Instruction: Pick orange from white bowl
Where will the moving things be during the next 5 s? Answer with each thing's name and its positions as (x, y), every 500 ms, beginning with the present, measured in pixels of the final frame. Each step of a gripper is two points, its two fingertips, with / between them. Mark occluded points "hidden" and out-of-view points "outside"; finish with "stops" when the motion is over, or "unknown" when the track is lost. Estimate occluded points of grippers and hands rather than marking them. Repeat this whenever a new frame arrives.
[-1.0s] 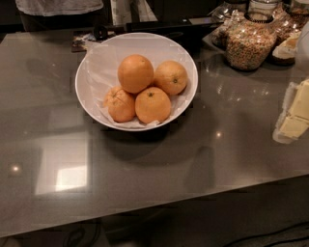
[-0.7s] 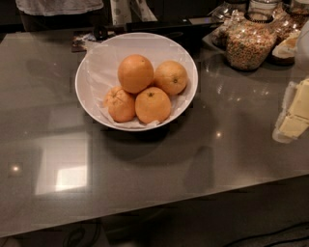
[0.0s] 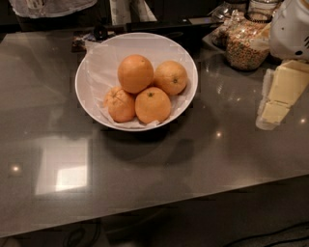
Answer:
robot gripper: (265, 125)/(253, 46) (242, 120)/(232, 42) (217, 112)/(205, 35) (198, 104)/(187, 30) (181, 96)/(170, 26) (167, 89)/(157, 25) (160, 84)/(150, 29) (153, 79)/(143, 33) (144, 80)/(135, 42) (141, 83)/(133, 48) (141, 84)/(133, 50)

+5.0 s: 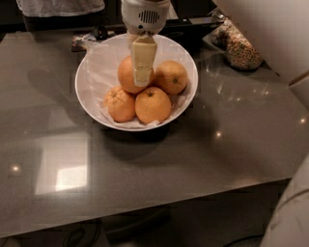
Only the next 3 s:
orange: (136, 74) (136, 74) (136, 74) (136, 74) (135, 74) (135, 72) (140, 68)
robot gripper: (141, 84)/(133, 50) (138, 88)/(131, 56) (138, 91)/(131, 59) (139, 92)/(133, 60) (138, 91)/(133, 63) (139, 90)/(134, 61) (144, 90)/(138, 54)

